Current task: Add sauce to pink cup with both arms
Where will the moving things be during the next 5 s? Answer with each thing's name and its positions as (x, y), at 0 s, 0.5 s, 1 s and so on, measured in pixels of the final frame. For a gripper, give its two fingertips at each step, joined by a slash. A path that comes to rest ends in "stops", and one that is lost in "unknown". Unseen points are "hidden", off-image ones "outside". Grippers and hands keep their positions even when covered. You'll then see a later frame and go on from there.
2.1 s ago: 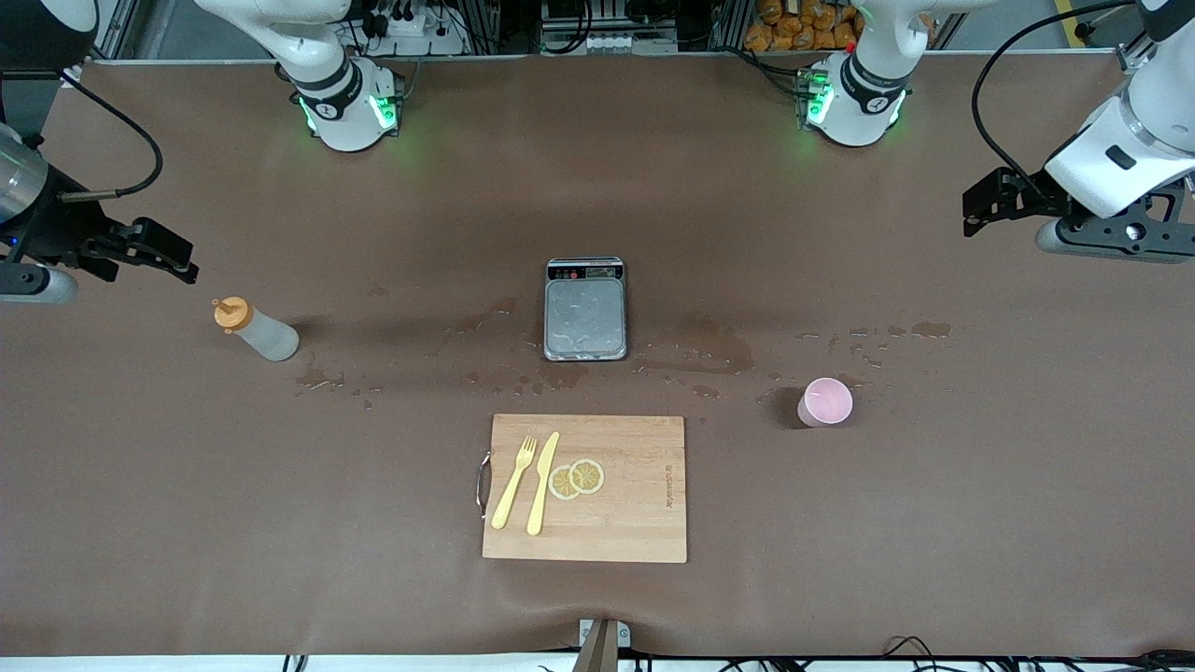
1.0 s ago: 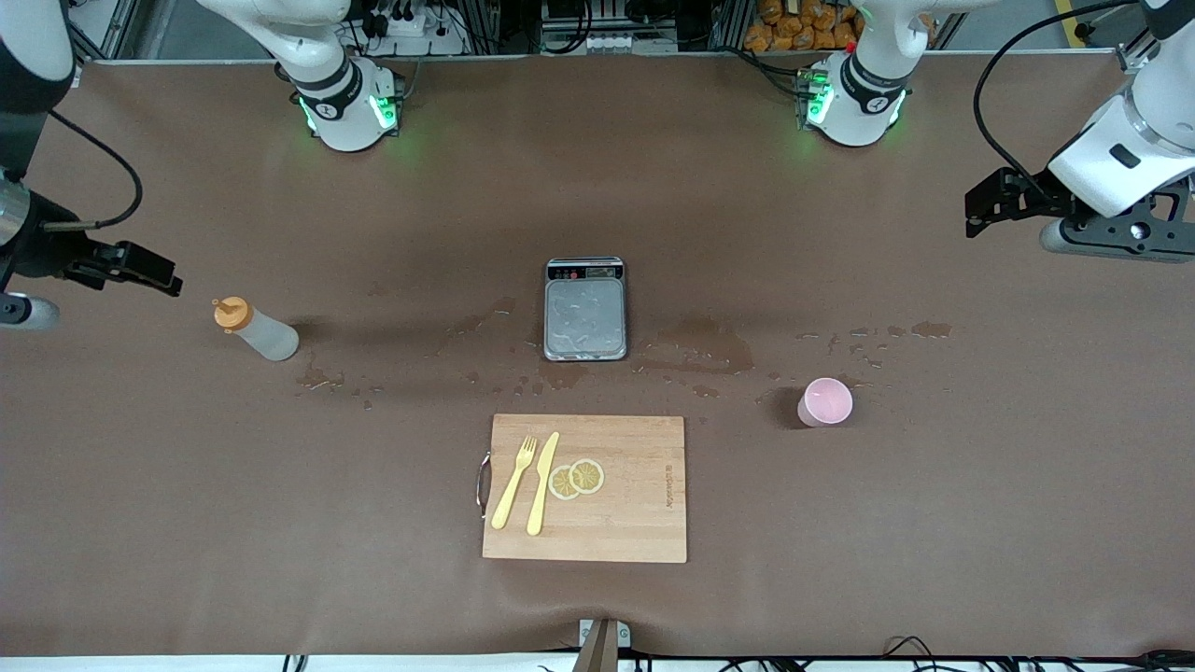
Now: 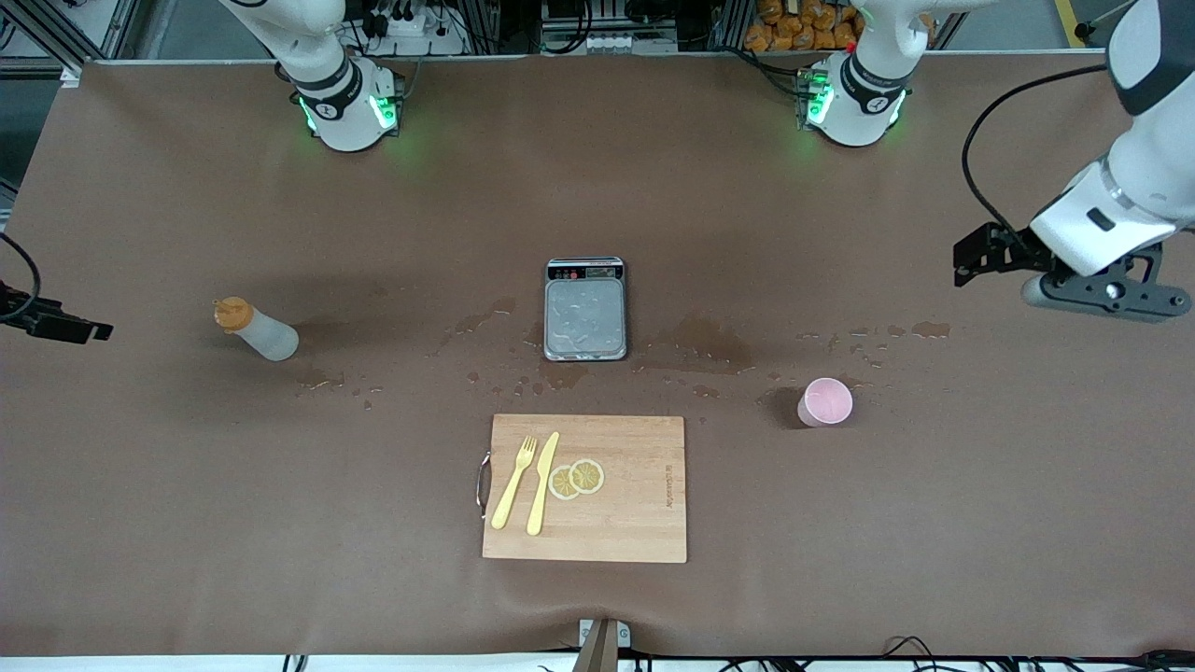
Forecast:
robot's left gripper: (959, 282)/(1033, 293) (926, 332)/(994, 346) (905, 367)/(965, 379) (866, 393)/(922, 402) (827, 398)/(880, 407) (819, 401)/(871, 409) (821, 399)/(872, 407) (829, 399)/(862, 405) (842, 402)/(844, 402) (842, 402)/(844, 402) (856, 410)/(858, 410)
robot's right gripper: (60, 310)/(108, 332) (60, 305)/(98, 332) (69, 303)/(95, 335) (94, 307)/(104, 344) (128, 301)/(126, 343) (157, 301)/(153, 345) (209, 315)/(203, 359) (231, 314)/(225, 358) (232, 314)/(227, 359) (244, 315)/(241, 359) (256, 315)/(255, 359)

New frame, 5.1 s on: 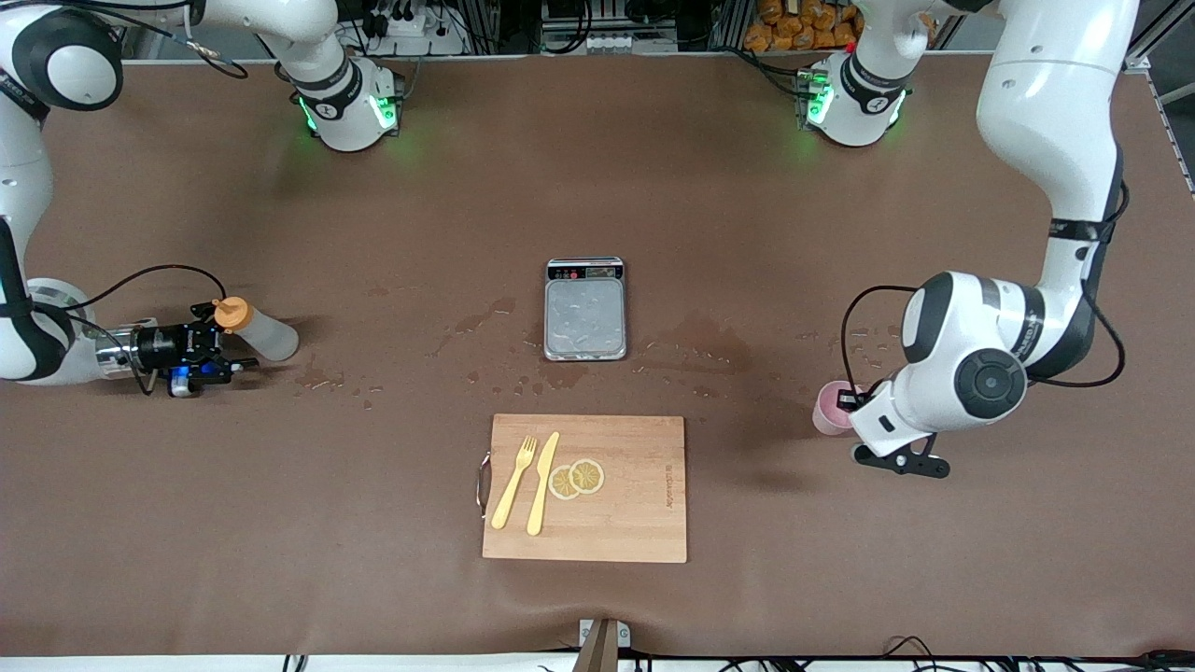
pink cup: (838, 407) (784, 384) (728, 362) hidden hidden hidden hidden hidden (571, 306) stops
sauce bottle with orange cap: (260, 330) (260, 332) (261, 336) (260, 337) (255, 339) (245, 345) (235, 350) (232, 353) (241, 351) (265, 343) (304, 333)
robot's left gripper: (858, 410)/(860, 410) (804, 386)/(806, 386) (714, 342)/(716, 342) (644, 302)/(646, 302) (608, 303)/(609, 303) (594, 302)/(597, 302) (588, 302)/(595, 301) (569, 311)/(615, 309) (600, 341)/(653, 332) (725, 379)/(782, 371) (853, 371)/(916, 374)
robot's right gripper: (257, 315)/(256, 359) (262, 317)/(262, 354) (265, 323)/(266, 347) (265, 323)/(265, 347) (260, 326)/(261, 352) (250, 330)/(252, 357) (239, 334)/(243, 362) (231, 338)/(237, 367) (243, 334)/(253, 362) (258, 330)/(269, 358) (299, 318)/(309, 346)

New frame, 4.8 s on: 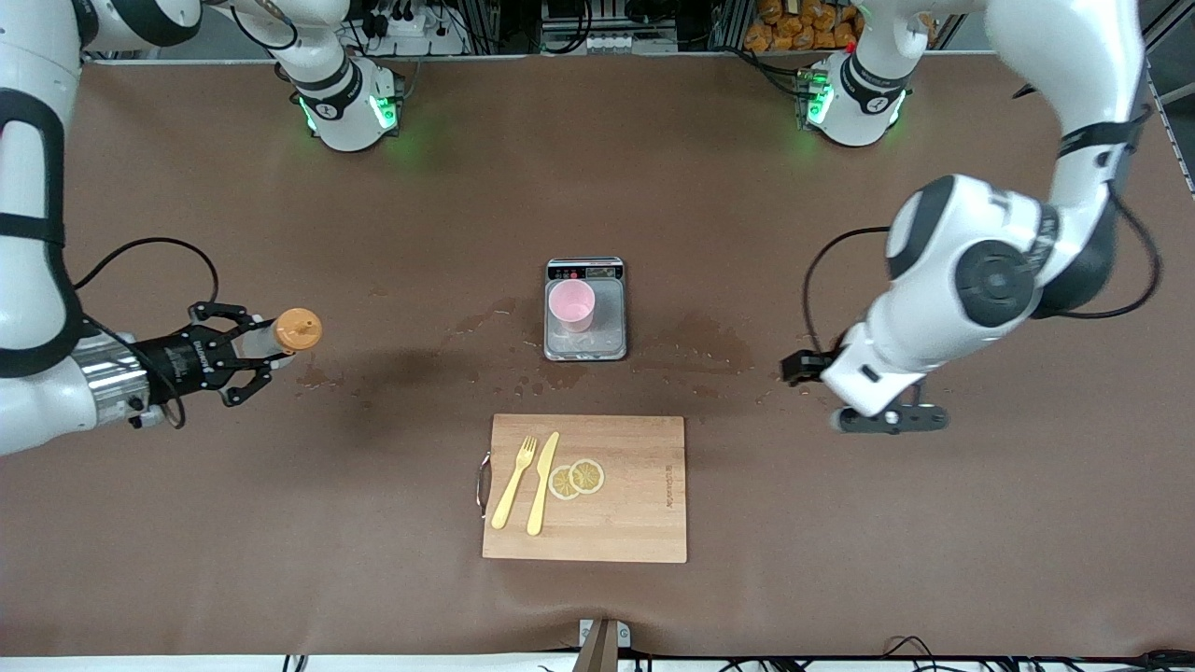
sauce bottle with orange cap: (286, 336) (327, 329) (368, 323) (407, 317) (433, 316) (460, 316) hidden hidden hidden (448, 329) (419, 332)
robot's left gripper: (799, 379)/(859, 379) (853, 352)/(916, 355) (900, 318)/(968, 323) (925, 288)/(997, 295) (934, 258)/(1007, 267) (944, 256)/(1014, 264) (937, 252)/(1009, 260) (957, 251)/(1029, 256) stops
robot's right gripper: (282, 322)/(292, 350) (321, 313)/(331, 341) (352, 308)/(360, 335) (386, 304)/(392, 329) (419, 303)/(423, 327) (441, 309)/(443, 331) (446, 310)/(447, 331) (453, 307)/(455, 328) (448, 309)/(450, 330) (434, 316)/(435, 337) (399, 323)/(403, 345)

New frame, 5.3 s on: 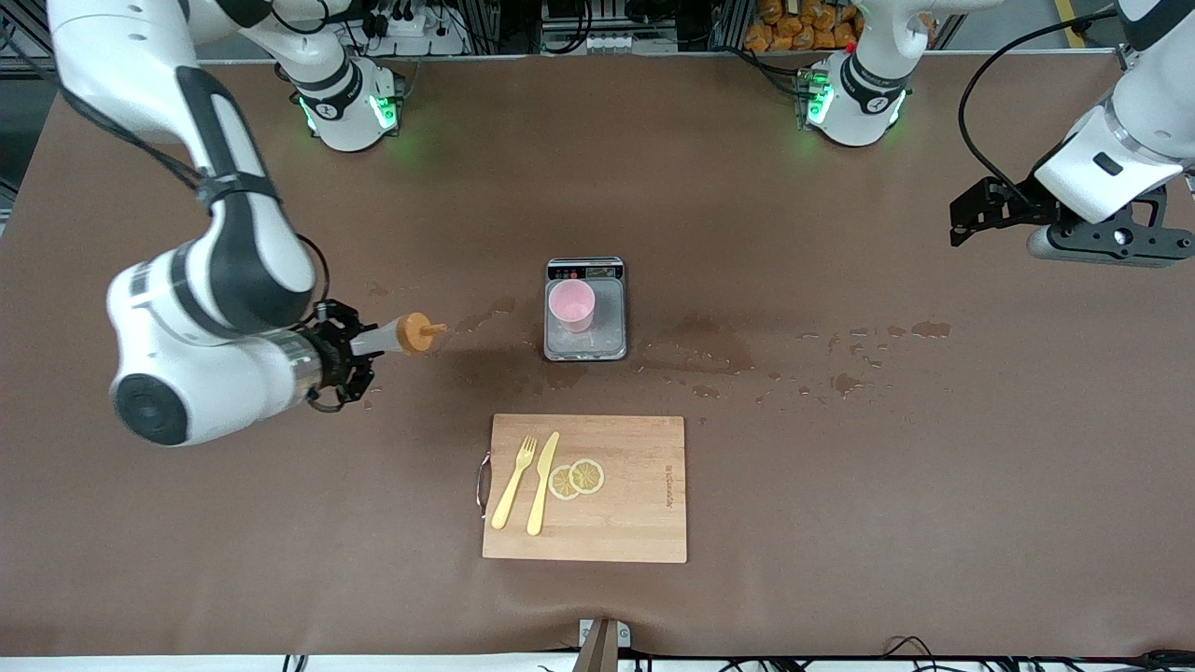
sauce bottle with orange cap: (392, 336) (302, 340) (255, 338) (241, 339) (246, 340) (260, 341) (267, 345) stops
robot's right gripper: (371, 328)/(376, 350) (302, 330)/(310, 352) (255, 326)/(263, 347) (235, 328)/(241, 348) (247, 329)/(252, 346) (265, 329)/(270, 346) (265, 328)/(272, 352) (255, 322)/(265, 364) (219, 323)/(233, 369) (197, 324)/(215, 373) (192, 314)/(223, 360)

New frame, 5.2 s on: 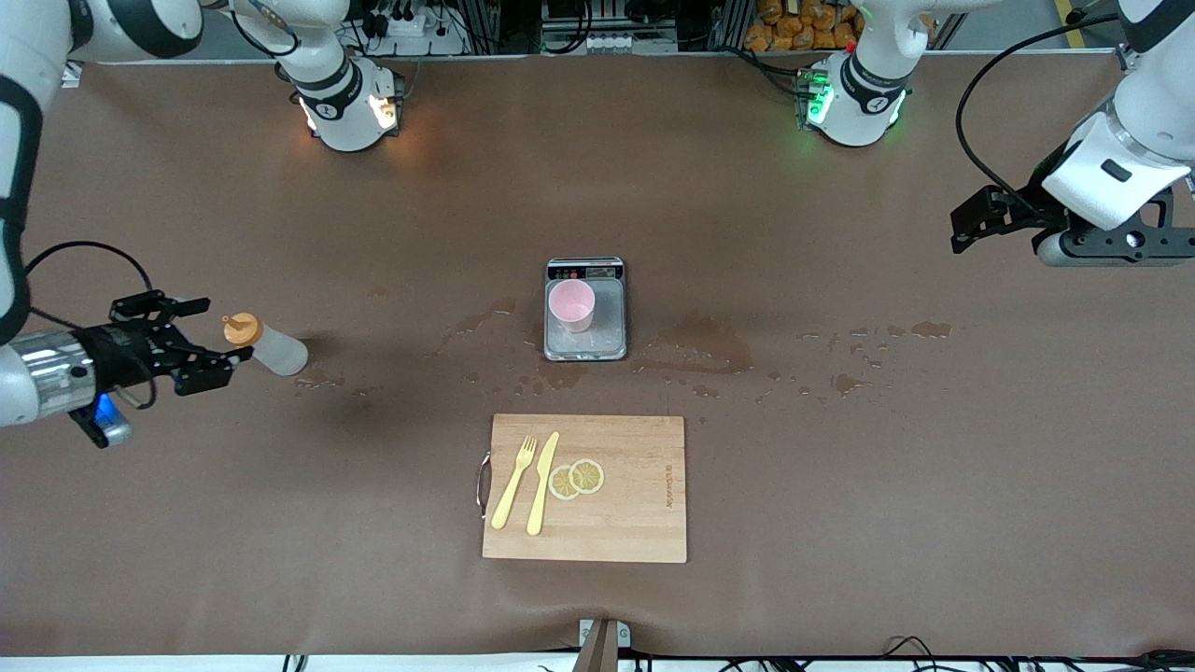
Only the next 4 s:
robot's right gripper: (210, 305)/(250, 349) (230, 304)/(275, 346) (194, 317)/(246, 349) (212, 295)/(263, 317) (181, 276)/(241, 294) (163, 289)/(227, 306) (136, 294)/(206, 307) (125, 297)/(198, 305) (118, 299)/(192, 305)

